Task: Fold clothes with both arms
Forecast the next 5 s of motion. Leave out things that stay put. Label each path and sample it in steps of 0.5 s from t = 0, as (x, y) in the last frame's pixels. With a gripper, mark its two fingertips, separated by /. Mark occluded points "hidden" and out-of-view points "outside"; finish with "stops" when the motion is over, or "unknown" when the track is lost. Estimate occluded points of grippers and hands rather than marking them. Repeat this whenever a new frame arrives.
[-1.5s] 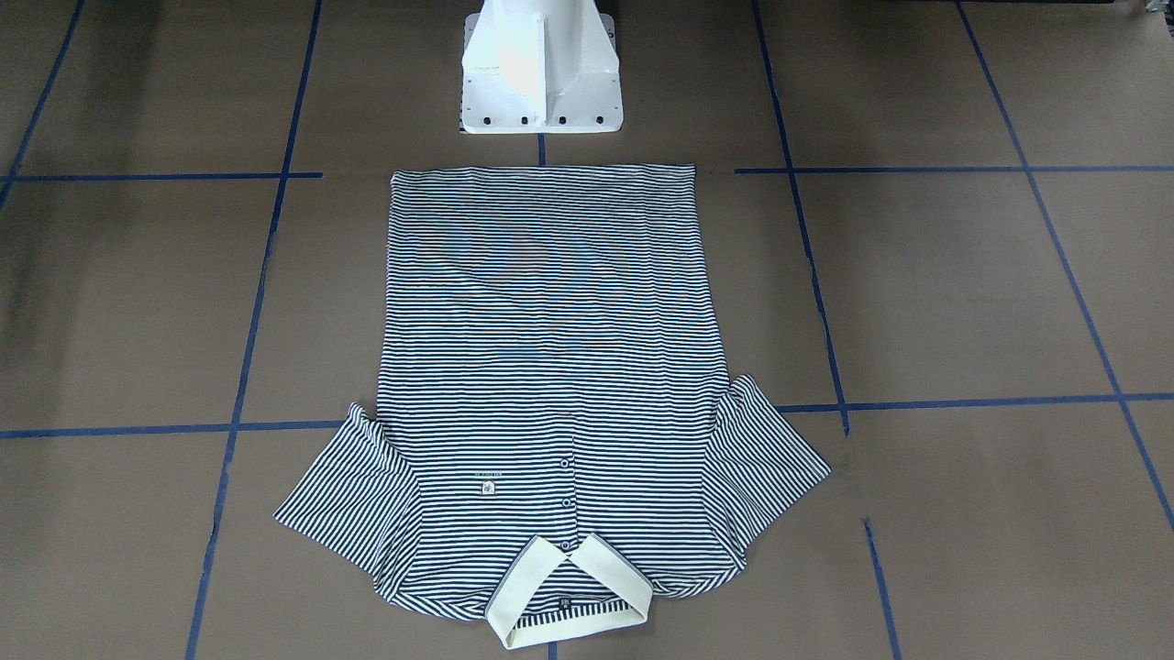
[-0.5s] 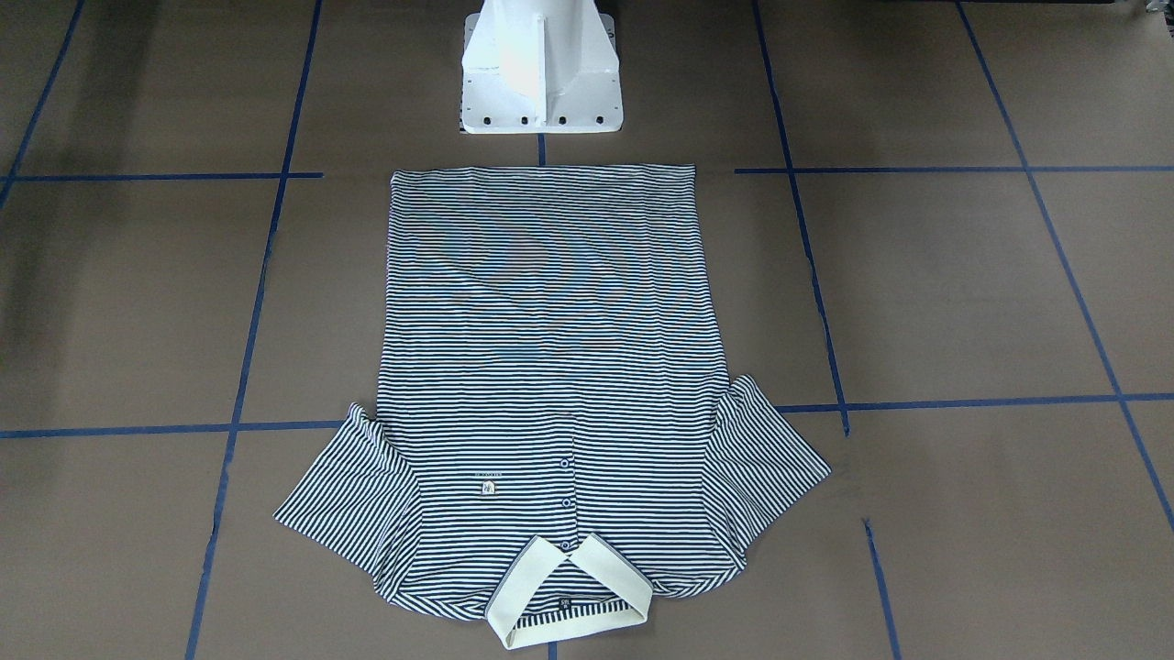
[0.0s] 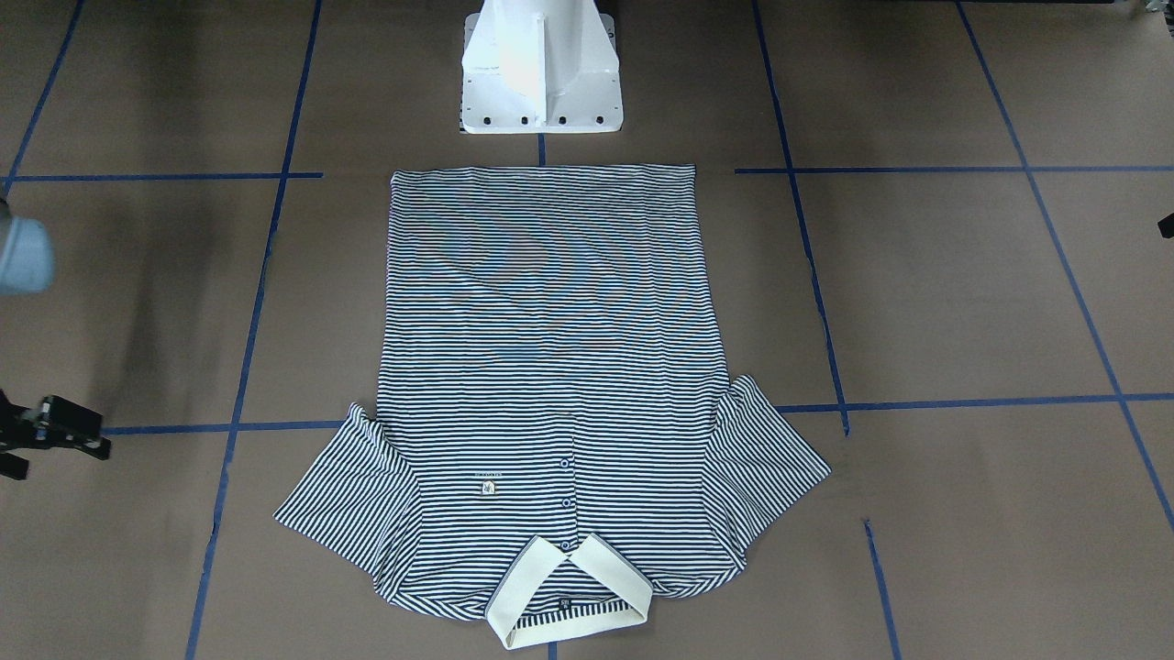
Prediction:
robot's left gripper: outside/(1166, 236) outside/(1166, 238) outside/(1166, 238) outside/(1167, 238) outside/(1168, 238) outside/(1167, 240) outside/(1167, 240) outside/(1167, 239) outside/(1105, 270) (1013, 390)/(948, 370) (929, 467)/(862, 463)
robot's right gripper: (106, 455)/(29, 474) (272, 513)/(206, 505) (309, 518)/(257, 508) (306, 522)/(261, 512) (287, 519)/(284, 519) (342, 494)/(342, 494) (456, 488)/(456, 488) (467, 512)/(465, 512) (490, 508)/(437, 496) (394, 452)/(326, 441) (313, 417)/(248, 408)

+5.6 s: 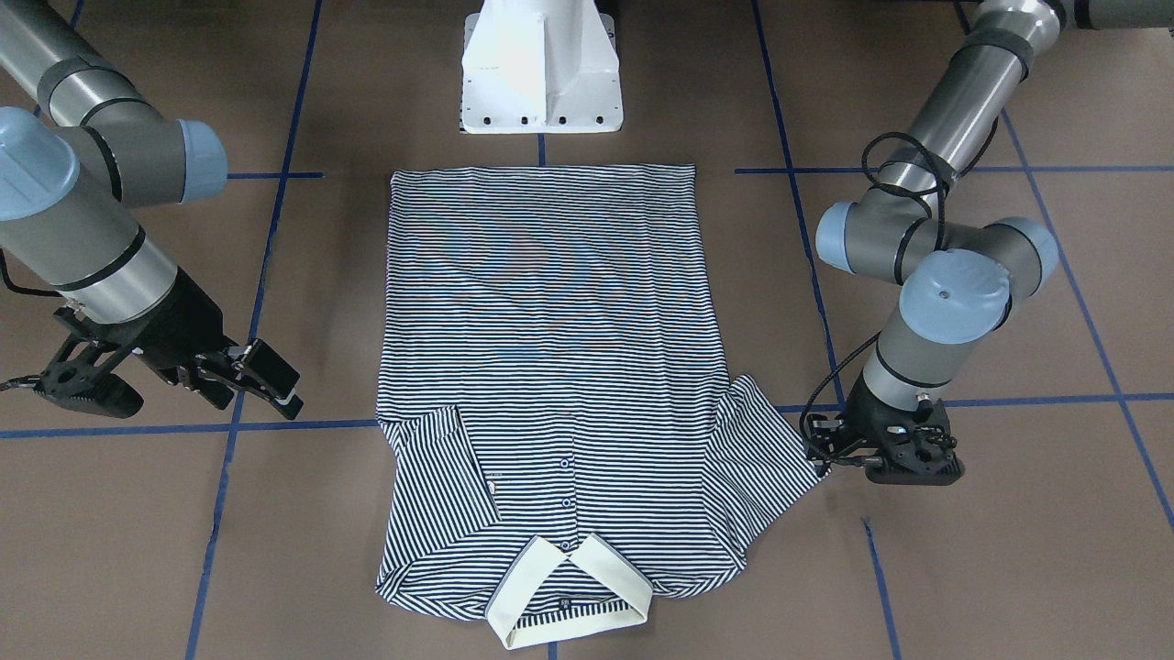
robot's left gripper: (872, 479)/(819, 477) (863, 484)/(818, 481) (853, 482)/(810, 479) (843, 479)/(807, 476) (827, 479)/(816, 478) (795, 467)/(794, 467) (728, 448)/(728, 448) (701, 482)/(701, 482) (703, 489)/(693, 490) (702, 470)/(660, 471) (717, 375)/(672, 371)
robot's right gripper: (296, 414)/(232, 405) (294, 413)/(230, 404) (295, 413)/(231, 405) (293, 414)/(229, 406) (291, 414)/(227, 405) (289, 413)/(225, 404) (290, 414)/(227, 405) (290, 416)/(227, 406) (294, 416)/(230, 407) (340, 386)/(276, 380) (420, 285)/(364, 277)

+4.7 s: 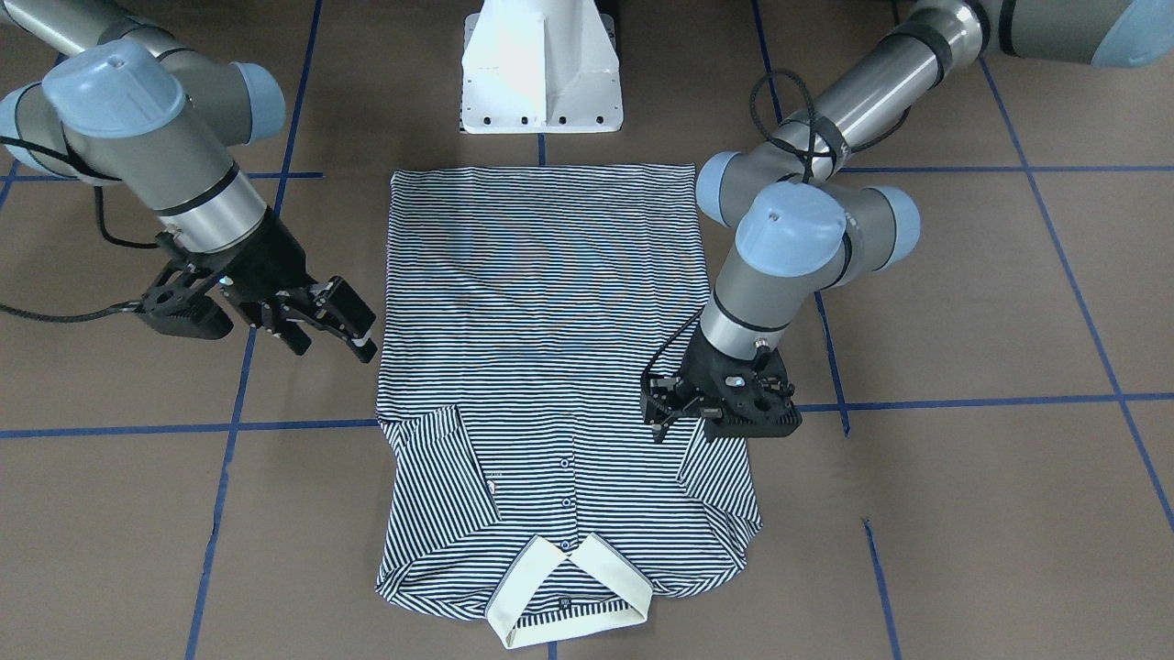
robot's left gripper: (704, 443)/(657, 443) (729, 350)/(684, 344) (761, 323)/(718, 318) (765, 325)/(722, 320) (766, 327)/(721, 323) (766, 331)/(720, 327) (765, 331)/(717, 327) (765, 330)/(712, 325) (735, 293)/(683, 291) (672, 193)/(629, 194) (688, 170)/(651, 180)
robot's right gripper: (368, 360)/(307, 354) (435, 244)/(381, 236) (442, 182)/(397, 171) (431, 177)/(395, 163) (423, 181)/(388, 166) (418, 182)/(387, 168) (416, 183)/(388, 171) (404, 179)/(399, 177) (406, 166)/(405, 166) stops

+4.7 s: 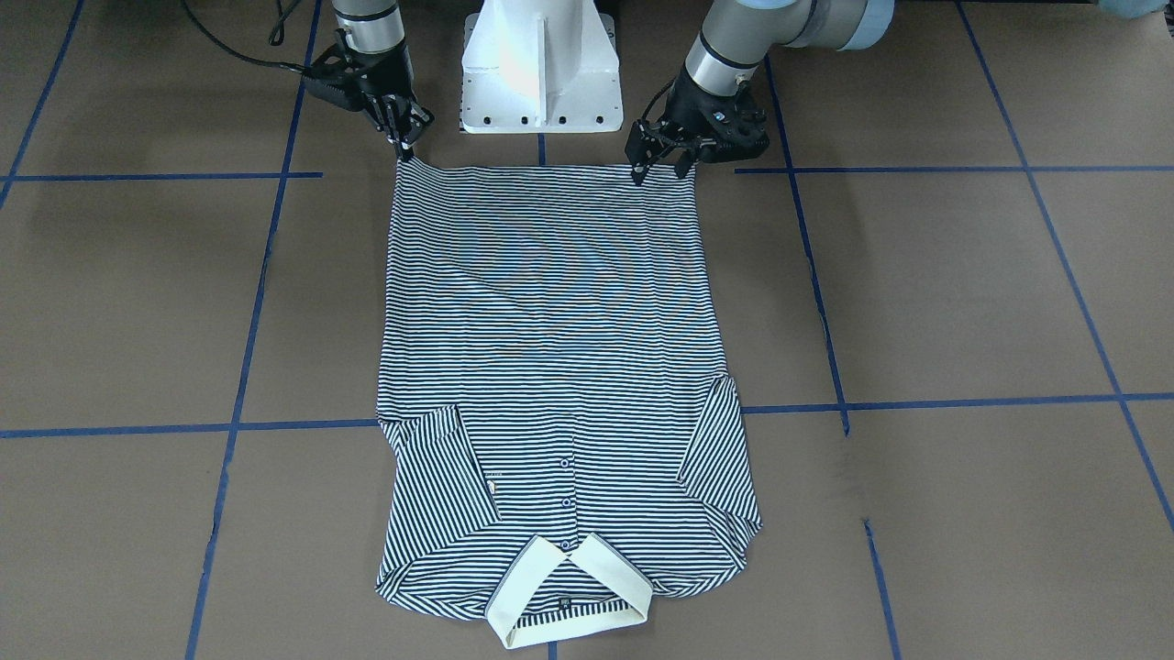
striped polo shirt: (556, 396) (556, 396) (556, 396) (556, 396) (556, 396) (556, 396) (556, 396) (554, 383) (553, 364) (552, 338) (557, 362)
robot's left gripper: (675, 182)/(635, 186) (694, 165)/(658, 177) (700, 160)/(668, 170) (700, 164)/(670, 174) (701, 170)/(673, 179) (701, 172)/(675, 180) (697, 173)/(677, 179) (683, 173)/(683, 173) (678, 132)/(678, 133) (675, 81)/(674, 81) (676, 155)/(675, 155)
robot's right gripper: (407, 161)/(407, 160) (407, 162)/(406, 161) (405, 163)/(404, 163) (402, 164)/(401, 164) (402, 164)/(401, 163) (401, 165)/(400, 165) (401, 165)/(400, 165) (399, 165)/(399, 165) (394, 145)/(393, 144) (383, 110)/(383, 110) (396, 174)/(396, 174)

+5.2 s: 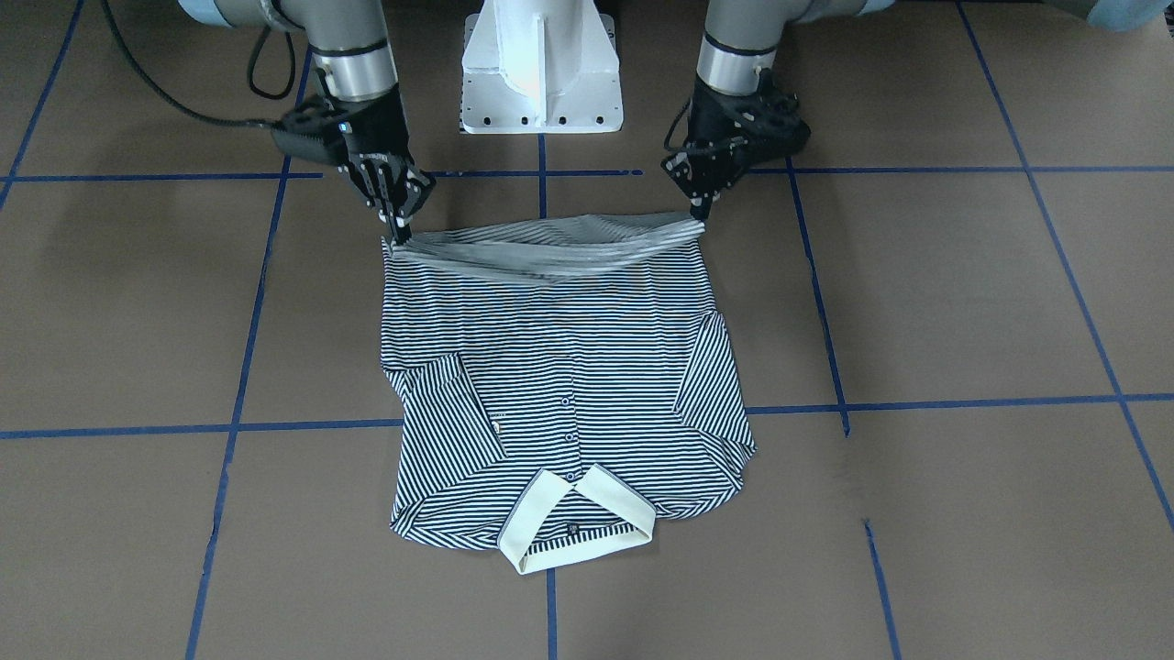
striped polo shirt: (560, 383) (563, 395) (567, 407) (570, 420) stops
robot's left gripper: (697, 221)/(697, 221) (766, 362)/(765, 362) (768, 424)/(768, 424) (763, 443)/(763, 443) (773, 452)/(773, 453) (779, 457)/(777, 458) (780, 454)/(767, 458) (772, 447)/(756, 452) stops
robot's right gripper: (402, 238)/(402, 237) (383, 380)/(382, 379) (383, 467)/(382, 467) (384, 500)/(383, 500) (387, 507)/(387, 506) (403, 511)/(386, 501) (421, 487)/(389, 471) (416, 376)/(381, 362) (412, 338)/(379, 322) (403, 334)/(378, 322) (391, 320)/(390, 320)

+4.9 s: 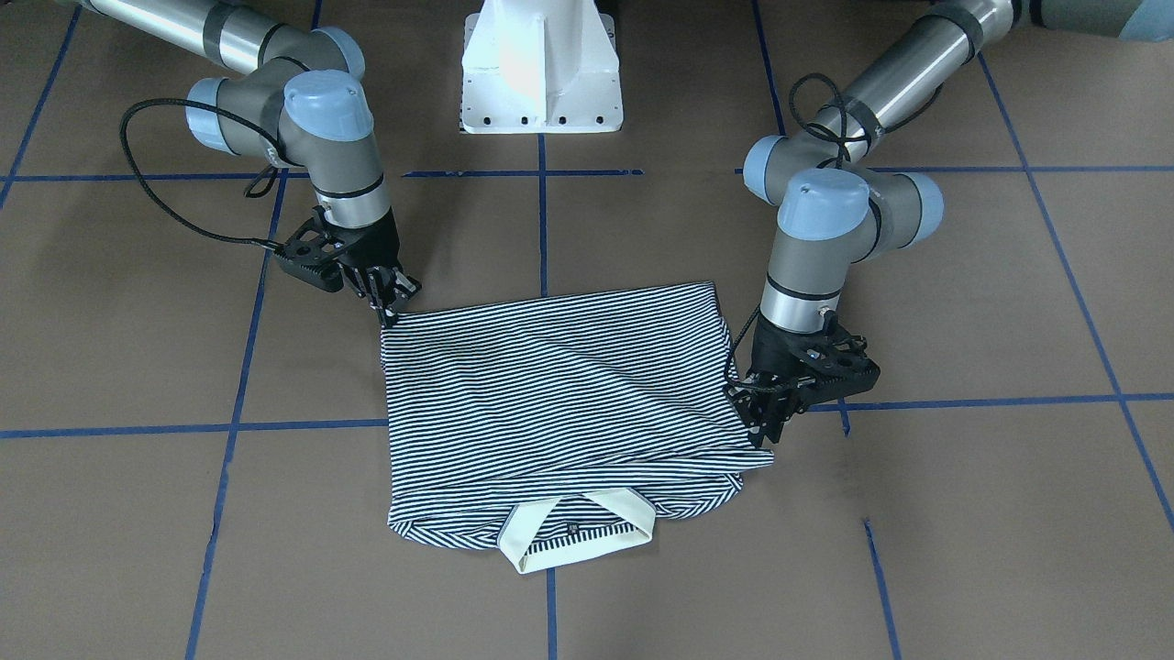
striped polo shirt: (565, 420) (543, 404) (522, 387) (504, 356) (490, 313) (476, 269) (469, 247) stops
robot's left gripper: (770, 446)/(753, 450) (768, 445)/(752, 449) (763, 442)/(747, 446) (755, 436)/(738, 439) (746, 428)/(730, 431) (719, 401)/(703, 403) (672, 338)/(656, 340) (645, 236)/(624, 239) (654, 217)/(626, 225) (659, 219)/(629, 227) (661, 224)/(633, 233)
robot's right gripper: (391, 325)/(390, 324) (386, 274)/(385, 274) (360, 268)/(359, 268) (343, 241)/(342, 241) (361, 198)/(360, 197) (385, 127)/(384, 126) (387, 81)/(378, 75) (405, 144)/(360, 119) (384, 223)/(322, 198) (379, 263)/(318, 239) (378, 270)/(317, 246)

